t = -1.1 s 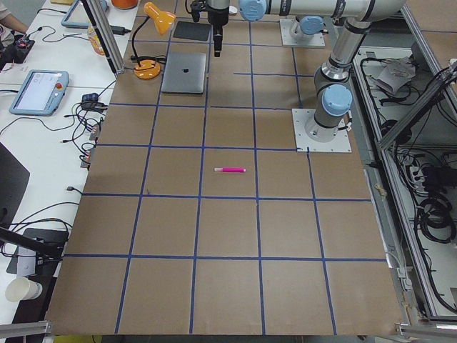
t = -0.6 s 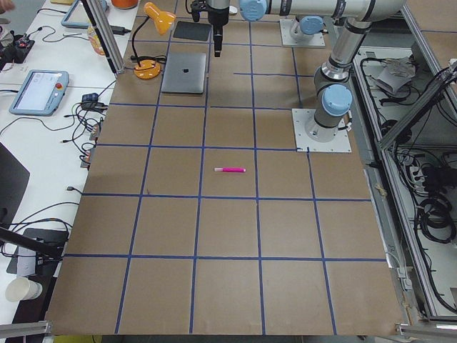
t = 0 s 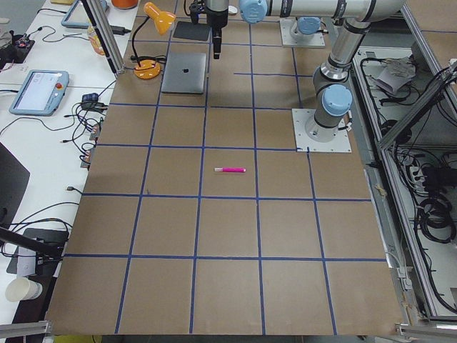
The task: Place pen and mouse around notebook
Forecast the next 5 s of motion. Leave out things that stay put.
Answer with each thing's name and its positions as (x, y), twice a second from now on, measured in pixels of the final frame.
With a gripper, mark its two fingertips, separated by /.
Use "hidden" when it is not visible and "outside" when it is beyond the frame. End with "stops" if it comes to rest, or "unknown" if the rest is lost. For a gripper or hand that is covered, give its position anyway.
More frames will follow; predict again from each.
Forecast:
pink pen: (230, 170) (230, 170) (230, 170) (230, 170) (230, 170) (230, 170) (229, 170) (228, 150) (228, 124) (226, 101) (224, 78)
right gripper: (216, 59)/(216, 56) (218, 86)/(217, 82) (220, 112)/(217, 109) (223, 136)/(220, 131) (227, 155)/(225, 149) (232, 175)/(231, 167) (232, 174)/(232, 169) (232, 153)/(231, 149) (231, 127)/(230, 124) (230, 102)/(227, 100) (227, 79)/(223, 77)
left gripper: outside outside outside outside outside (224, 8)/(224, 2) (224, 11)/(231, 7) stops

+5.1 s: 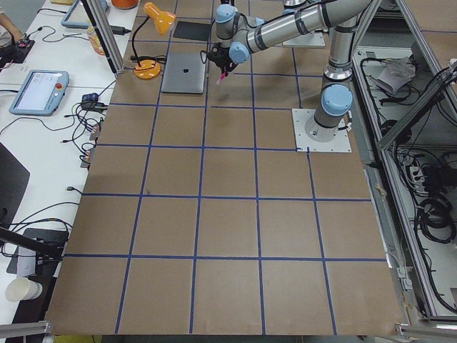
white computer mouse: hidden hidden hidden (221, 4) (211, 5) (204, 11) (198, 17) (191, 23) (189, 28) stops
right gripper: (226, 75)/(223, 74) (227, 74)/(224, 73) (228, 73)/(224, 72) (229, 68)/(223, 67) (229, 60)/(221, 58) (225, 56)/(220, 54) (220, 52)/(219, 49) (220, 53)/(220, 49) (220, 55)/(221, 52) stops
left gripper: (226, 11)/(231, 6) (225, 9)/(230, 4) (225, 7)/(229, 2) (220, 6)/(223, 1) (211, 7)/(212, 2) (204, 14)/(205, 8) (198, 20)/(198, 14) (192, 27)/(192, 20) (189, 31)/(189, 24) outside outside

